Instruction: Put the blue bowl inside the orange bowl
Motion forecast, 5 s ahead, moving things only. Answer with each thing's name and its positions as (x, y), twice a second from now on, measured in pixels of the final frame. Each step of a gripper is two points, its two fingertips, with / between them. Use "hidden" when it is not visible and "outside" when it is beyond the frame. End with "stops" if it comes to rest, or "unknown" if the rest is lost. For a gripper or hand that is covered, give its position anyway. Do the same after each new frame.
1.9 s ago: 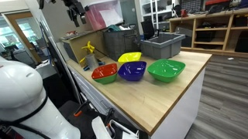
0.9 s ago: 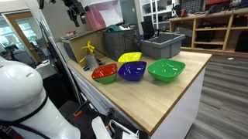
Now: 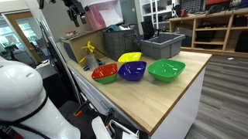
gripper: (85, 24)/(78, 26) (85, 24)/(79, 26) (99, 22)/(93, 25) (115, 22)/(109, 24) (128, 29)/(122, 31) (129, 40)/(125, 41) (132, 43)/(128, 44) (133, 47)/(129, 47) (132, 46)/(128, 46) (134, 50)/(131, 49) (139, 59)/(136, 57)

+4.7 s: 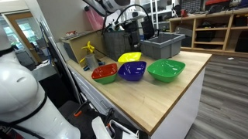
blue bowl: (132, 71) (132, 71) (132, 71) (132, 71) (132, 71) (133, 70) (131, 68) (126, 61) (115, 57) (105, 58) (99, 64)
gripper: (136, 52)/(133, 51) (140, 64)/(137, 61) (138, 77)/(136, 72) (139, 82)/(137, 77) (139, 81)/(138, 79) (140, 76)/(139, 75) (138, 69)/(138, 68) (133, 60)/(133, 60) (122, 55)/(122, 54) (112, 58)/(112, 57) (107, 65)/(107, 65)

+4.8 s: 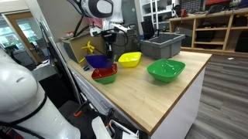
blue bowl: (100, 61) (99, 68) (97, 68) (97, 67) (100, 68) (101, 69) stops
gripper: (108, 62)/(108, 61) (107, 69)/(107, 69) (107, 71)/(106, 71) (106, 66)/(105, 66) (110, 67)/(110, 66) (114, 64)/(111, 59) (113, 61)/(108, 56) (110, 60)/(105, 55) (112, 66)/(107, 62) (111, 69)/(106, 65) (112, 69)/(110, 68)

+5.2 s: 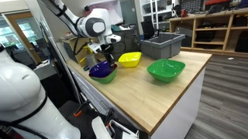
blue bowl: (101, 69) (103, 66) (103, 64) (106, 63) (107, 63) (106, 62) (106, 65) (106, 67) stops
gripper: (112, 68)/(112, 67) (111, 65)/(110, 65) (109, 64)/(108, 63) (108, 66)/(108, 65) (106, 65)/(106, 65) (104, 65)/(104, 64) (104, 67)/(104, 67) (101, 71)/(103, 68) (101, 67)/(104, 60) (106, 66)/(108, 61) (106, 64)/(106, 63)

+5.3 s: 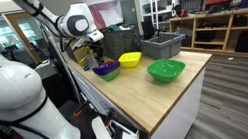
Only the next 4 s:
gripper: (103, 62)/(103, 62) (105, 69)/(105, 68) (107, 71)/(107, 71) (110, 75)/(110, 75) (111, 77)/(111, 77) (109, 67)/(109, 64) (106, 55)/(103, 53) (113, 33)/(106, 37) (115, 23)/(106, 28)

